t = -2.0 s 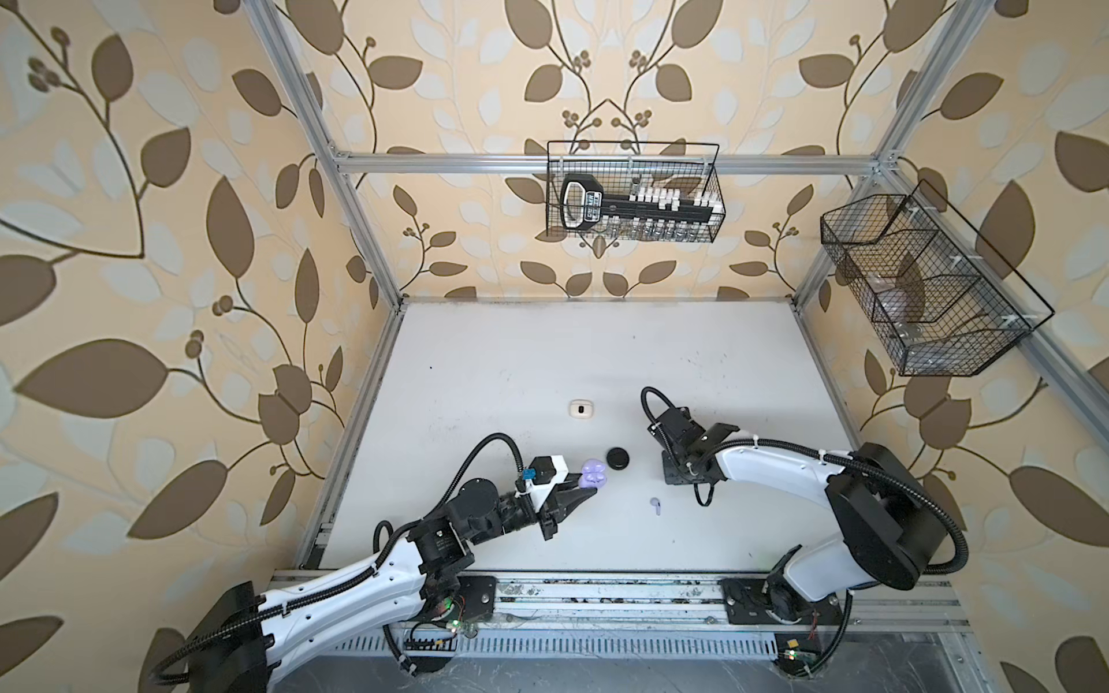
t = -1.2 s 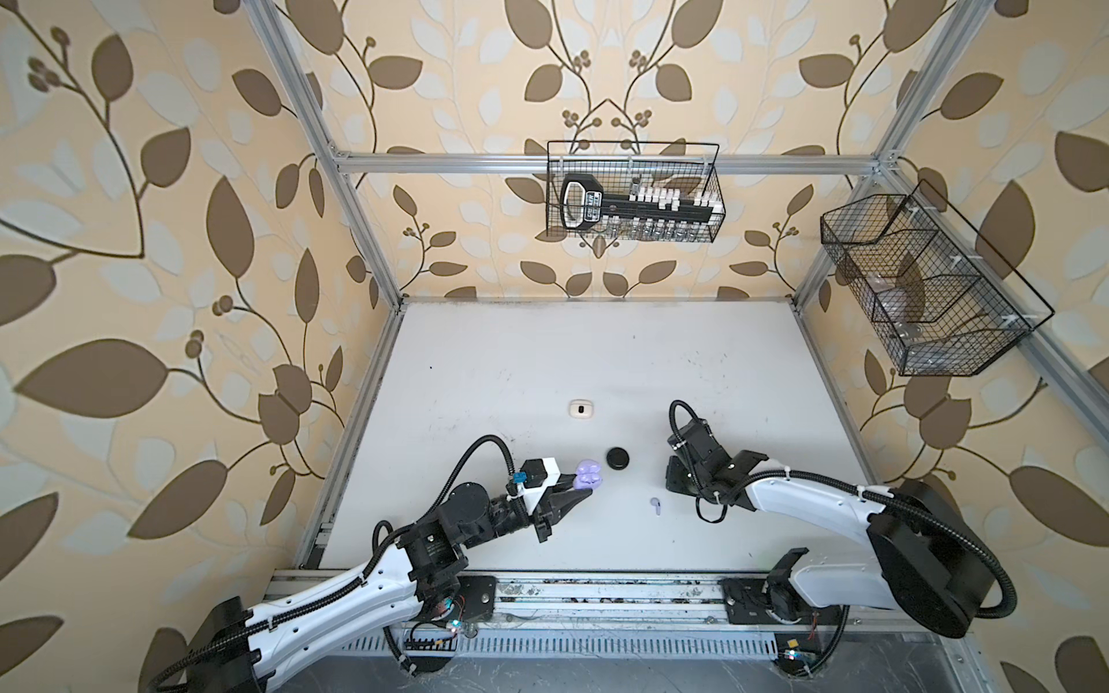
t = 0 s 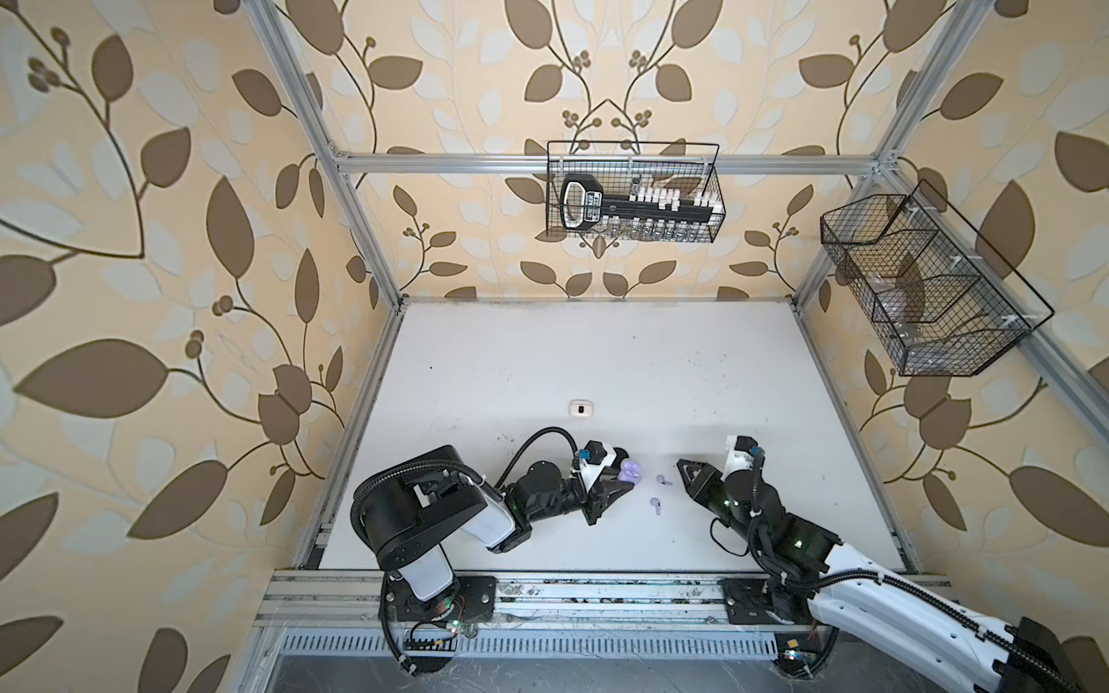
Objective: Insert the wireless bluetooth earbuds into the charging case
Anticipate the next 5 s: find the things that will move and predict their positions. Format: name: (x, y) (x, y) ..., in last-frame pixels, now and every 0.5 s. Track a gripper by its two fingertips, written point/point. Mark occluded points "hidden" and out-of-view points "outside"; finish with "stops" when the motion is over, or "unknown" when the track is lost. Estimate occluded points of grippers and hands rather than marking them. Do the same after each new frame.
purple charging case: (629, 471) (610, 447) (594, 428) (594, 428) (594, 428) (597, 432) (600, 439) (606, 442) (623, 451) (636, 445) (636, 445)
robot's left gripper: (628, 477)/(632, 485) (599, 434)/(604, 440) (594, 433)/(599, 439) (593, 433)/(598, 439) (594, 435)/(599, 441) (595, 437)/(600, 443) (599, 445)/(604, 452) (603, 449)/(608, 455) (624, 453)/(629, 459) (637, 453)/(641, 459) (638, 451)/(642, 458)
robot's right gripper: (679, 463)/(687, 468) (659, 472)/(677, 469) (661, 491)/(679, 485) (663, 478)/(678, 475) (659, 472)/(674, 470) (660, 471)/(671, 470) (663, 469)/(671, 469) (668, 467)/(674, 467) (659, 444)/(663, 445) (652, 436)/(656, 437) (647, 436)/(651, 437)

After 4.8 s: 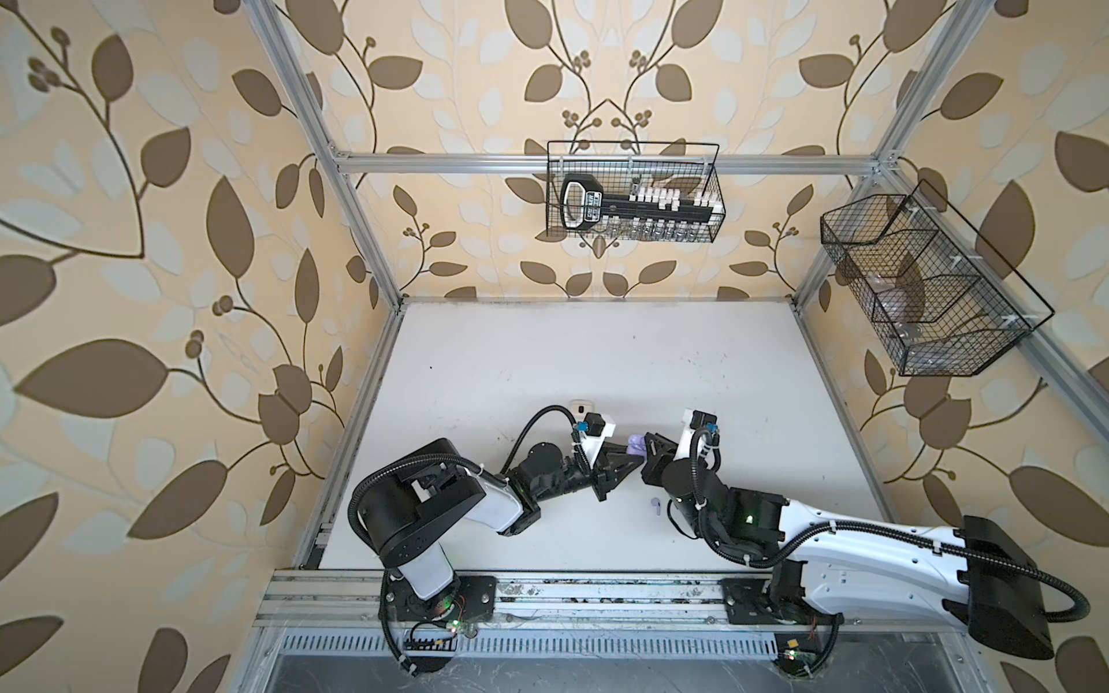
purple charging case: (636, 445) (636, 445) (636, 447) (621, 450) (607, 452) (599, 453) (596, 454) (596, 454) (597, 455) (600, 456) (619, 457)
robot's left gripper: (638, 451)/(642, 457) (637, 452)/(642, 458) (638, 453)/(642, 460) (630, 458)/(634, 466) (605, 455)/(609, 463) (596, 457)/(601, 465) (594, 457)/(598, 465) (594, 457)/(598, 465) (594, 458)/(599, 466) (597, 458)/(602, 466) (618, 462)/(622, 470)
robot's right gripper: (648, 436)/(652, 437) (644, 439)/(648, 440) (644, 442)/(650, 443) (643, 444)/(667, 447) (655, 460)/(673, 459) (646, 500)/(669, 497) (646, 508)/(663, 504) (645, 502)/(654, 500) (646, 505)/(658, 502) (653, 501)/(661, 500) (654, 468)/(660, 468)

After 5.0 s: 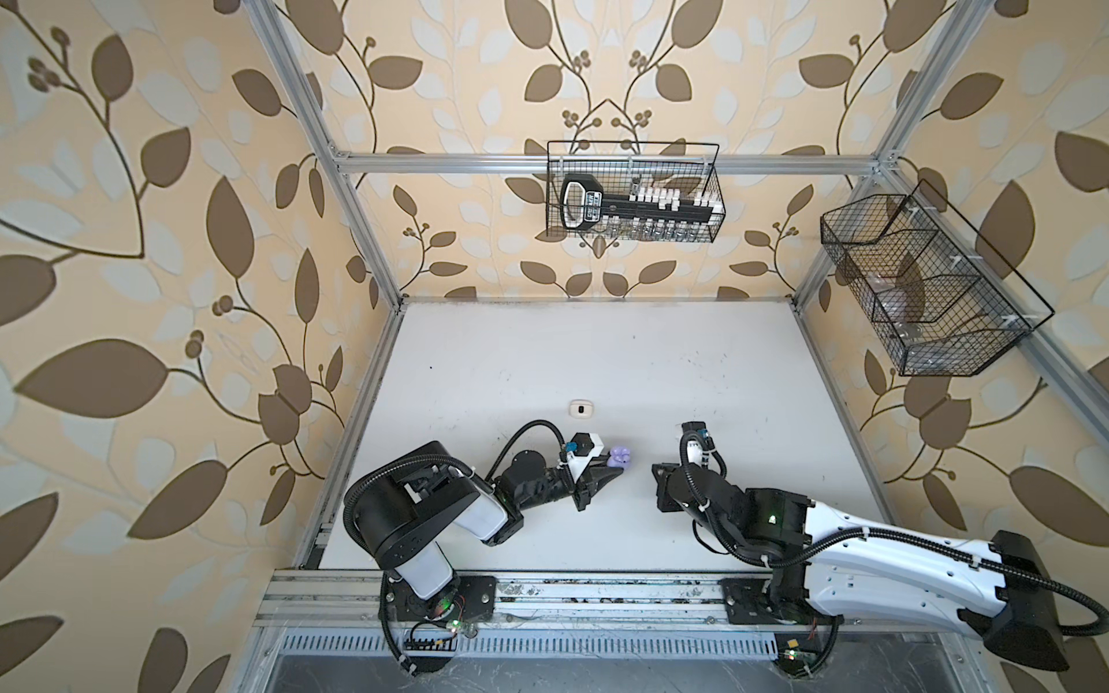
purple charging case: (619, 457) (632, 468) (631, 466) (629, 464) (630, 464) (634, 465) (636, 475) (629, 485) (626, 490) (603, 480) (594, 469)
robot's left gripper: (618, 462)/(622, 470) (634, 471)/(637, 480) (634, 469)/(638, 477) (634, 467)/(638, 475) (633, 467)/(637, 475) (633, 469)/(637, 479) (637, 479)/(639, 489) (628, 491)/(630, 501) (626, 493)/(628, 503) (603, 481)/(608, 484) (596, 474)/(601, 474)
robot's right gripper: (654, 468)/(660, 468) (641, 453)/(646, 453) (636, 454)/(642, 454) (632, 455)/(638, 455) (623, 460)/(638, 460) (658, 440)/(676, 441) (633, 461)/(645, 458) (630, 459)/(641, 453) (625, 474)/(633, 465) (683, 407)/(723, 411) (749, 400)/(798, 417)

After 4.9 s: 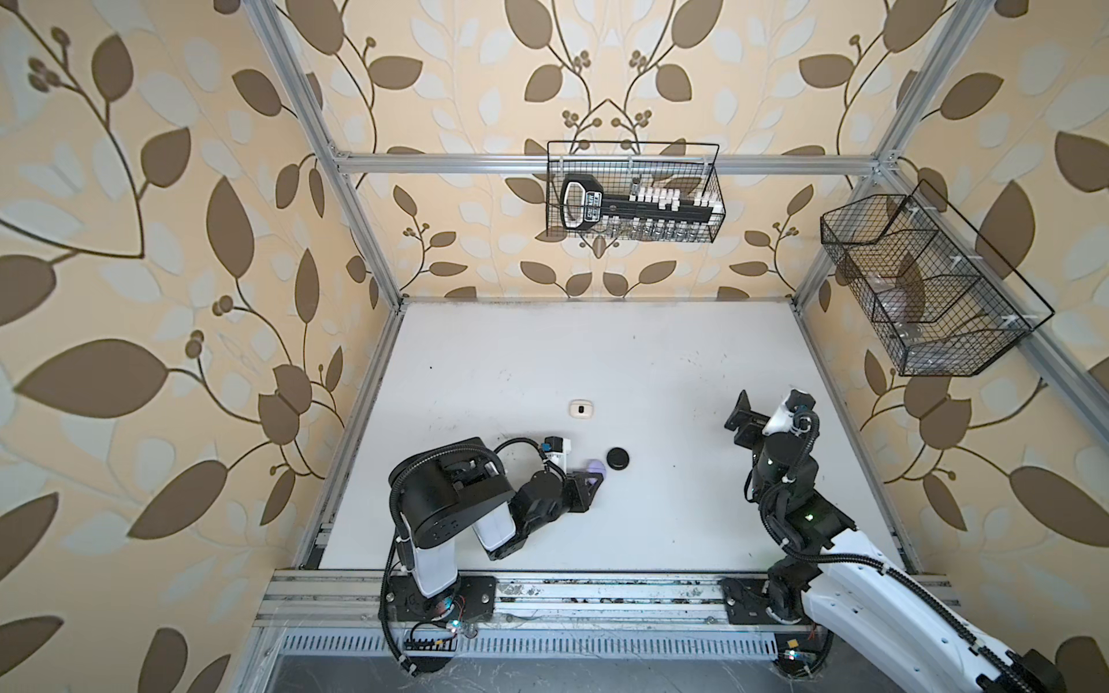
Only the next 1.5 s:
robot's left gripper: (594, 477)/(600, 477) (561, 468)/(597, 460) (449, 412)/(496, 400) (418, 425)/(460, 414)
robot's right gripper: (743, 392)/(791, 408) (768, 415)/(815, 436) (737, 410)/(782, 419) (733, 404)/(778, 411)

